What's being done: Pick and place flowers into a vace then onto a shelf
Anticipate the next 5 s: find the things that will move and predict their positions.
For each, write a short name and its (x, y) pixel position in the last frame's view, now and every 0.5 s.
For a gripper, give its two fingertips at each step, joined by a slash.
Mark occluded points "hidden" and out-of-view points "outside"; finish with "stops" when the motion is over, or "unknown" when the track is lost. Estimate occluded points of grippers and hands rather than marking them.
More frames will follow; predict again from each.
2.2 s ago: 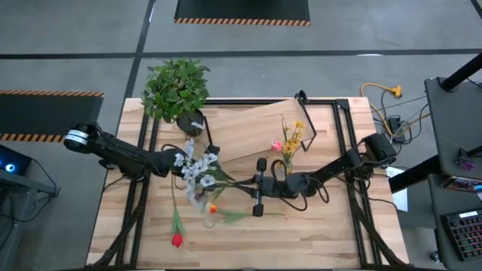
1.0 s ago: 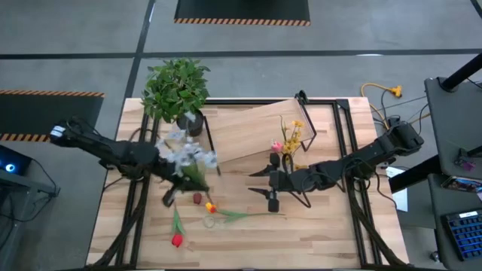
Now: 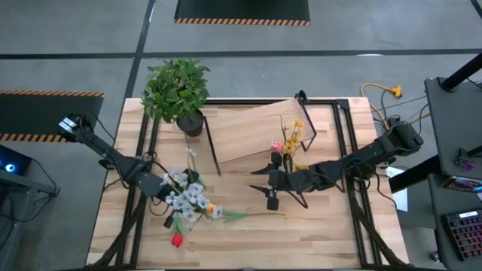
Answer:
white blossom branch: (191, 196) (209, 212) (209, 221) (208, 222) (209, 223) (212, 219) (213, 219) (210, 221) (219, 199) (210, 206) (211, 204)
red tulip: (176, 218) (176, 218) (176, 218) (176, 218) (176, 218) (176, 218) (178, 218) (185, 219) (185, 195) (176, 196) (170, 197)
robot's left gripper: (204, 209)/(204, 209) (206, 203)/(200, 215) (192, 192)/(185, 207) (180, 190)/(174, 203) (181, 204)/(173, 215) (180, 211)/(172, 221) (180, 212)/(177, 216) (177, 218)/(177, 218) (177, 194)/(177, 194) (168, 195)/(168, 195) (159, 195)/(159, 195)

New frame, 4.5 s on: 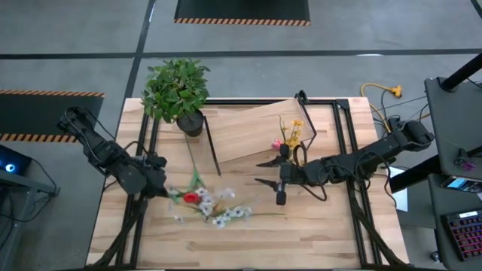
red tulip: (176, 196) (170, 197) (169, 188) (172, 172) (175, 162) (176, 173) (177, 180) (186, 193) (197, 206) (199, 215) (198, 221)
robot's left gripper: (168, 195)/(168, 195) (159, 195)/(159, 195) (155, 188)/(155, 188) (158, 165)/(158, 165) (181, 158)/(181, 158) (186, 176)/(186, 176) (183, 182)/(183, 182) (191, 198)/(191, 198) (200, 207)/(200, 207) (203, 208)/(202, 212) (194, 204)/(188, 216)

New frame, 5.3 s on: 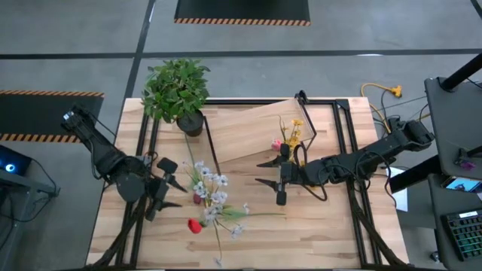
red tulip: (201, 223) (200, 230) stops
dark purple tulip: (194, 175) (194, 175) (194, 175) (194, 175) (194, 175) (196, 175) (189, 172) (183, 169) (179, 167) (184, 169) (186, 173)
robot's left gripper: (186, 193)/(181, 204) (187, 181)/(184, 192) (191, 183)/(188, 193) (195, 184)/(191, 193) (200, 184)/(195, 191) (201, 189)/(198, 193) (197, 189)/(197, 190) (190, 184)/(190, 184) (186, 177)/(186, 177) (188, 171)/(188, 171) (182, 158)/(182, 158)

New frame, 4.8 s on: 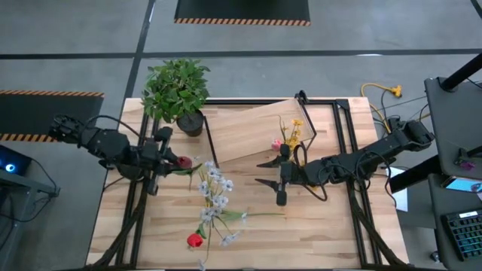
dark purple tulip: (186, 169) (187, 179) (188, 189) (192, 197) (197, 202) (202, 203) (206, 196) (208, 194) stops
robot's left gripper: (188, 163)/(188, 163) (180, 164)/(180, 164) (185, 185)/(185, 185) (190, 190)/(190, 190) (197, 198)/(197, 198) (199, 195)/(195, 203) (185, 177)/(180, 190) (178, 157)/(177, 169) (175, 147)/(176, 152) (182, 152)/(182, 152) (183, 153)/(183, 153)
robot's right gripper: (255, 178)/(256, 167) (255, 177)/(257, 166) (256, 177)/(257, 166) (256, 177)/(257, 166) (256, 177)/(257, 166) (256, 177)/(257, 166) (256, 178)/(257, 166) (256, 178)/(258, 167) (256, 178)/(258, 167) (260, 190)/(258, 178) (258, 222)/(254, 212)

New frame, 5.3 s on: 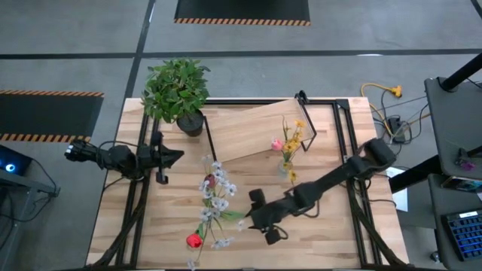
yellow-orange tulip: (238, 214) (238, 213) (237, 213) (243, 212) (259, 210) (275, 208) (268, 212) (248, 219) (231, 228) (222, 227) (216, 219)
robot's right gripper: (249, 228)/(246, 219) (237, 223)/(236, 215) (233, 216)/(232, 209) (241, 215)/(241, 214) (254, 220)/(254, 220) (263, 213)/(263, 213) (274, 202)/(274, 201) (245, 215)/(245, 215) (225, 231)/(225, 231) (216, 229)/(216, 228) (209, 218)/(209, 218)

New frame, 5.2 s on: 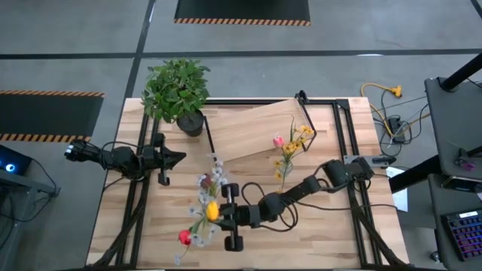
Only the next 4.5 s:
yellow-orange tulip: (213, 216) (210, 216) (205, 215) (198, 220) (196, 222) (197, 222) (201, 221) (208, 218) (210, 216) (213, 213)
robot's right gripper: (209, 218)/(209, 218) (206, 218)/(206, 218) (201, 219)/(201, 218) (193, 224)/(193, 224) (196, 223)/(196, 223) (199, 226)/(199, 225) (200, 229)/(199, 223) (203, 235)/(198, 219) (228, 223)/(225, 207) (260, 205)/(259, 191)

